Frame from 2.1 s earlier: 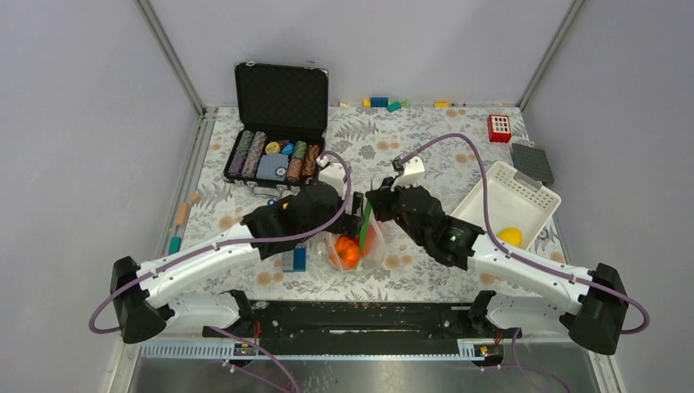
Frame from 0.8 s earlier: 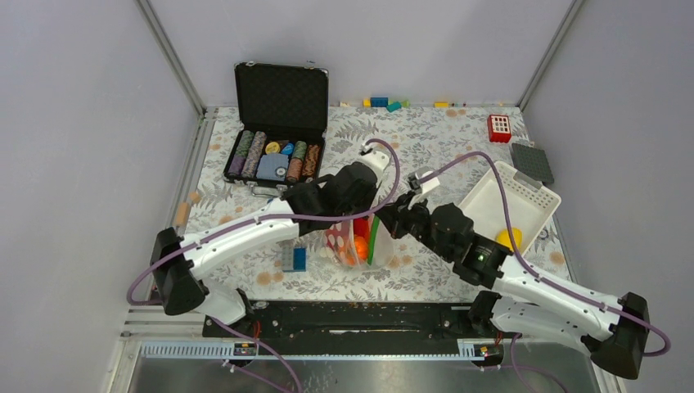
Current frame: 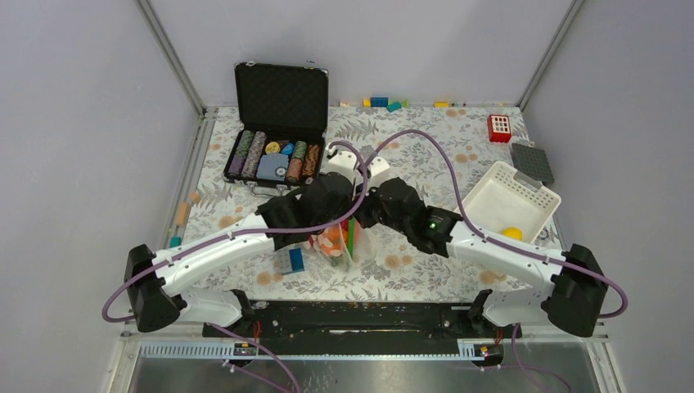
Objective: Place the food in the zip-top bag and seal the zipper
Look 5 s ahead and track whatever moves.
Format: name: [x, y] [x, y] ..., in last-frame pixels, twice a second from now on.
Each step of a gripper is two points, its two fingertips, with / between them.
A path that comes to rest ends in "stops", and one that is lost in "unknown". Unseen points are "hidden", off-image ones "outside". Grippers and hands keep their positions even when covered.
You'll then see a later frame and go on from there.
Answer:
clear polka-dot zip-top bag: [339, 238] [330, 238] [358, 230] [364, 227] [364, 227] [364, 226] [361, 223] [363, 217] [363, 219] [362, 225] [362, 230]
orange toy pumpkin: [332, 241] [324, 241] [354, 242] [359, 242] [359, 243] [360, 241] [357, 236] [361, 224] [362, 225] [359, 228] [355, 231]
long green toy vegetable: [350, 238] [344, 241] [370, 227] [376, 223] [379, 224] [379, 224] [371, 216] [371, 212] [372, 214] [370, 221] [367, 229]
red toy pepper: [344, 229] [337, 229] [359, 218] [365, 215] [365, 216] [364, 215] [363, 216] [373, 221] stops
left gripper: [345, 219]/[350, 216] [339, 218]/[345, 215] [351, 208]/[357, 195] [355, 205]/[362, 190] [355, 205]/[362, 190] [355, 206]/[364, 190] [353, 214]/[365, 193] [350, 219]/[362, 198] [355, 218]/[370, 198] [358, 220]/[371, 205] [361, 222]/[372, 212]
right gripper: [355, 214]/[359, 221] [347, 218]/[352, 227] [366, 220]/[377, 239] [382, 213]/[393, 238] [388, 212]/[397, 237] [387, 206]/[396, 223] [383, 205]/[388, 212] [383, 205]/[388, 211] [383, 203]/[389, 210] [388, 203]/[393, 210] [392, 204]/[397, 210]

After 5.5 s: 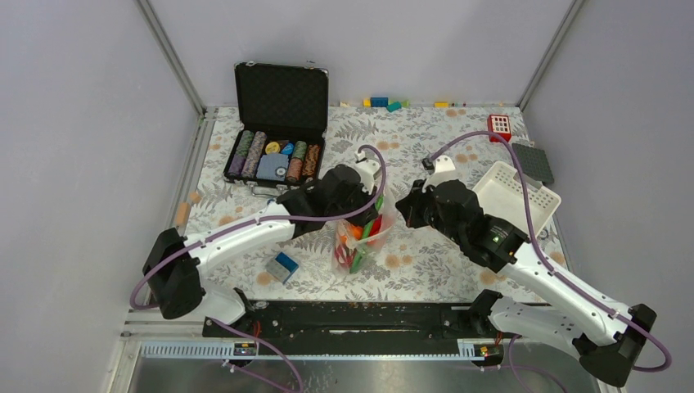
clear polka-dot zip-top bag: [361, 236] [355, 245] [355, 245] [355, 245] [350, 248] [355, 250] [361, 241] [365, 236] [365, 236] [364, 232] [349, 219]
orange toy pumpkin: [352, 233] [348, 239] [348, 240] [348, 240] [342, 245] [347, 244] [353, 242] [360, 237] [361, 233] [356, 229] [340, 215]
long green toy vegetable: [365, 236] [356, 254] [357, 253] [357, 254] [354, 257] [357, 259] [367, 247] [371, 245] [370, 244] [367, 239] [354, 220]
red toy pepper: [372, 228] hidden hidden hidden hidden hidden hidden hidden hidden [368, 233] [356, 210]
orange toy carrot: [376, 242] [375, 251] [374, 252] [374, 253] [367, 246] [366, 252] [371, 254] [376, 251] [384, 247] [379, 248] [356, 227]
left gripper: [363, 224]/[373, 218] [359, 235]/[370, 230] [359, 236]/[370, 230] [359, 237]/[370, 231] [354, 241]/[366, 235] [360, 241]/[371, 236] [362, 245]/[378, 234] [352, 225]/[366, 208] [347, 220]/[354, 211] [337, 218]/[343, 214] [329, 211]/[335, 208]
right gripper: [396, 204]/[400, 211] [392, 197]/[396, 203] [384, 204]/[388, 214] [380, 211]/[384, 219] [384, 210]/[388, 216] [383, 208]/[387, 215] [386, 203]/[391, 210] [388, 203]/[392, 209] [387, 204]/[392, 210] [389, 205]/[394, 211] [394, 198]/[401, 217]

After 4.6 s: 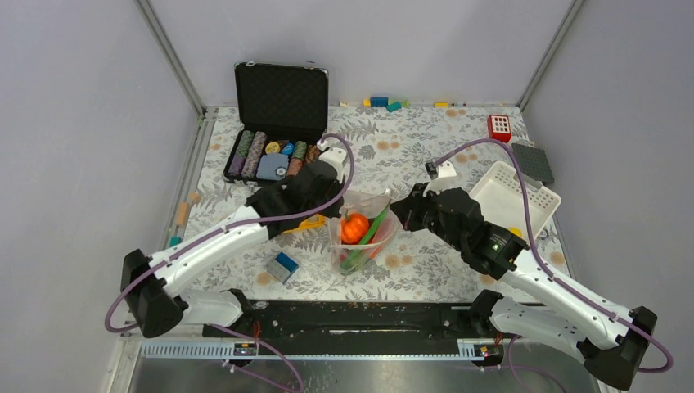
clear polka-dot zip-top bag: [363, 230] [345, 214] [351, 212] [357, 210] [363, 207] [364, 207] [365, 206] [365, 205] [363, 203] [361, 204] [360, 214]
yellow toy fruit: [509, 238] hidden hidden hidden [499, 232] [501, 231] [502, 229] [503, 226] [490, 212] [420, 204] [374, 184]
orange toy pumpkin: [355, 228] [337, 209] [344, 208] [351, 207] [358, 206] [360, 206] [360, 205] [361, 204] [359, 203] [358, 203] [362, 209]
long green toy vegetable: [367, 238] [352, 214] [357, 214] [362, 214] [367, 214] [370, 212] [371, 211] [372, 209] [370, 206] [368, 207] [364, 223]
red toy pepper: [368, 233] [354, 204] [360, 203] [366, 203] [372, 202] [373, 201] [374, 200] [374, 200] [370, 198] [369, 196] hidden
orange toy carrot: [376, 249] [351, 222] [358, 221] [364, 220] [371, 219] [372, 218] [373, 217] [374, 215] [373, 212] [371, 212] [373, 219]
left gripper: [334, 217]/[339, 213] [329, 208]/[334, 204] [336, 205]/[341, 201] [344, 202]/[349, 198] [351, 199]/[357, 196] [352, 198]/[357, 194] [352, 196]/[357, 193] [352, 195]/[357, 192] [348, 191]/[353, 188] [344, 193]/[350, 189] [348, 197]/[354, 194]
right gripper: [390, 205]/[395, 212] [411, 190]/[415, 210] [435, 199]/[446, 222] [459, 209]/[477, 234] [483, 218]/[508, 247] [489, 213]/[514, 242] [496, 207]/[517, 235] [502, 200]/[520, 227] [495, 192]/[507, 214] [416, 179]/[434, 201] [368, 160]/[383, 184]

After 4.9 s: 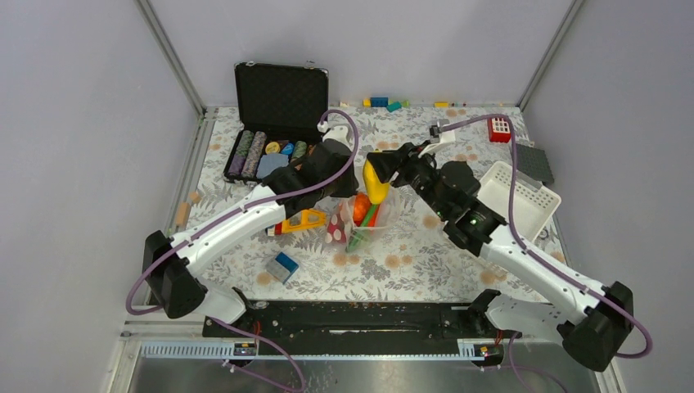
clear polka-dot zip-top bag: [359, 213] [357, 217] [355, 217] [357, 217] [371, 198] [388, 214] [387, 217] [390, 220] stops
yellow toy fruit: [375, 181] [367, 211] [365, 227] [366, 228] [383, 211] [403, 219] [404, 229] [407, 235] [410, 233] stops
orange toy pumpkin: [362, 208] [360, 209] [359, 209] [360, 211] [363, 199] [381, 219] [378, 223] [381, 231] stops
long green toy vegetable: [363, 223] [361, 226] [362, 223] [367, 217] [375, 189] [389, 206] [383, 204] [386, 212] stops
red toy pepper: hidden [364, 204] [366, 204] [368, 205] [366, 181] [382, 198] [366, 201] [369, 205] [368, 209] [369, 215] [364, 218]
orange toy carrot: [373, 218] hidden hidden hidden hidden hidden [389, 204] [388, 208] stops
left gripper: [348, 196]/[354, 193] [348, 198]/[353, 195] [347, 200]/[353, 196] [348, 202]/[355, 198] [347, 211]/[360, 198] [375, 232]/[395, 223] [347, 240]/[375, 222] [326, 219]/[350, 197] [341, 220]/[362, 214] [345, 212]/[367, 202] [347, 207]/[364, 200]
right gripper: [369, 157]/[384, 181] [365, 177]/[378, 202] [371, 188]/[382, 210] [384, 198]/[389, 214] [374, 174]/[381, 188] [374, 182]/[383, 192] [382, 190]/[390, 196] [386, 189]/[392, 191] [383, 192]/[389, 194] [382, 195]/[388, 196] [382, 198]/[394, 198]

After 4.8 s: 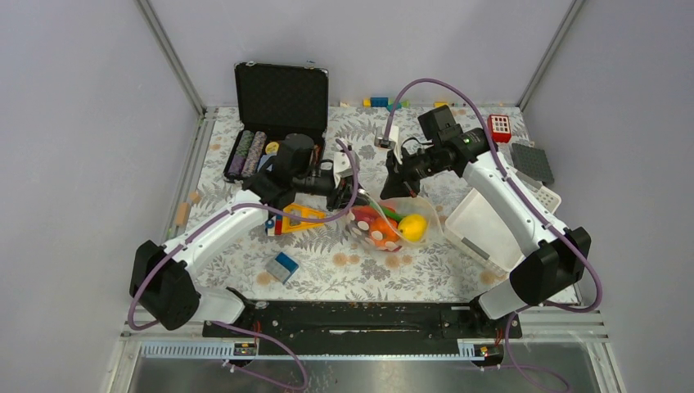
clear polka-dot zip-top bag: [393, 223] [386, 225] [380, 227] [382, 229] [379, 231] [377, 233] [376, 237] [374, 241] [369, 243] [365, 245] [359, 246]
yellow toy fruit: [412, 228] [408, 226] [407, 226] [407, 230] [405, 232] [403, 235] [403, 239] [400, 243] [397, 242] [395, 241] [391, 240]
orange toy pumpkin: [384, 231] [380, 235] [381, 239] [380, 241] [378, 243] [376, 245] [375, 248] [370, 253] stops
long green toy vegetable: [390, 214] [381, 216] [378, 217] [378, 220] [377, 223] [376, 224] [376, 229] [374, 232] [372, 232] [369, 232] [366, 232]
red toy pepper: [367, 216] [358, 221] [357, 227] [355, 228] [353, 229] [352, 231] [352, 233] [348, 236] [344, 239] [340, 242] [336, 244]
orange toy carrot: [388, 211] hidden hidden hidden hidden hidden [377, 227] [375, 229] hidden hidden hidden
left gripper: [345, 207]/[364, 200] [352, 207]/[362, 202] [359, 206]/[364, 202] [359, 212]/[363, 207] [357, 214]/[361, 210] [355, 216]/[360, 213] [354, 219]/[358, 216] stops
right gripper: [382, 196]/[388, 196] [382, 203]/[406, 202] [380, 180]/[378, 214] [357, 178]/[357, 200] [354, 189]/[356, 202] [352, 200]/[354, 205] [354, 206]/[357, 210] [355, 209]/[358, 214] [355, 210]/[359, 214] [356, 210]/[359, 215] [361, 212]/[364, 216]

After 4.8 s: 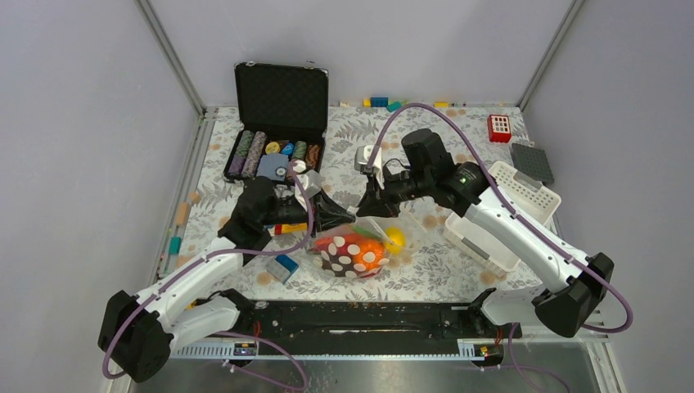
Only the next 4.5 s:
clear polka-dot zip-top bag: [361, 246] [356, 244] [352, 239] [352, 231] [352, 225] [352, 218] [360, 209] [389, 197] [401, 190] [402, 189]
yellow toy fruit: [393, 240] [389, 239] [385, 236] [382, 233] [379, 229] [376, 223] [384, 215] [415, 196] [425, 185] [426, 182]
orange toy pumpkin: [367, 253] [363, 251] [359, 248] [354, 242] [349, 235] [347, 227] [355, 216] [389, 198] [398, 184] [398, 180]
long green toy vegetable: [368, 232] [362, 230] [357, 226] [353, 220] [352, 214] [349, 205] [358, 199] [392, 190] [398, 196] [397, 200]
red toy pepper: [337, 244] [333, 244] [330, 240] [330, 230] [329, 224] [328, 217] [342, 214] [389, 222] [407, 210] [409, 205]
left gripper: [351, 221]/[356, 218] [346, 218]/[350, 214] [339, 211]/[343, 207] [330, 201]/[334, 197] [325, 193]/[328, 189] [322, 184]/[326, 179] [331, 174]/[335, 169] [360, 162]/[365, 154] [355, 164]/[363, 148] [297, 190]/[286, 170]
right gripper: [357, 211]/[360, 215] [370, 214]/[373, 218] [385, 219]/[388, 223] [396, 223]/[400, 228] [403, 225]/[406, 229] [407, 227]/[410, 231] [412, 219]/[415, 224] [439, 191]/[444, 196] [444, 169]/[460, 179] [460, 206]/[480, 219]

